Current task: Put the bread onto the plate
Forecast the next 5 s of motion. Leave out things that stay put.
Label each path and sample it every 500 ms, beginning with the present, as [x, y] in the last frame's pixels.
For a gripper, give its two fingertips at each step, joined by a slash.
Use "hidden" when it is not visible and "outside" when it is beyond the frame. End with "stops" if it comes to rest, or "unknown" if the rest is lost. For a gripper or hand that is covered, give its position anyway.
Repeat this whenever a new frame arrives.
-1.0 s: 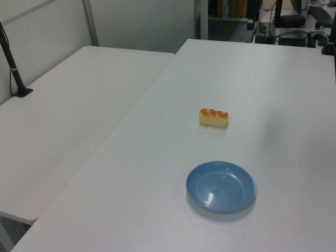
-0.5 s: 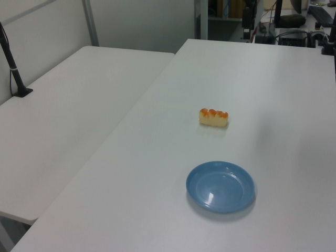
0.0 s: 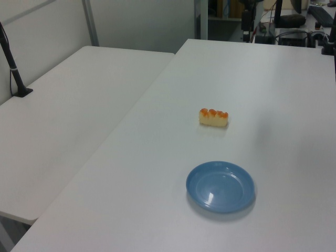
gripper: [250, 33]/[246, 42] [249, 34]/[246, 43] [248, 34]/[245, 45] [251, 35]/[249, 46] [251, 34]/[250, 45] [245, 37]/[245, 49] [225, 68]/[218, 81] [223, 91]/[213, 104] [223, 108]/[214, 122] [218, 115]/[212, 124] [220, 114]/[214, 124]

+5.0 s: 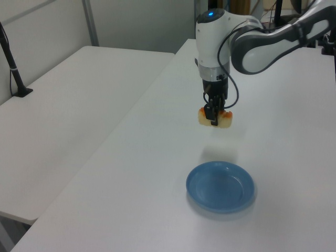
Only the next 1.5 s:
bread roll: [215, 118] [223, 152] [220, 180] [220, 184]
gripper: [221, 114]/[215, 125] [229, 149]/[223, 161] [227, 175]/[220, 189] [228, 165]/[217, 186]

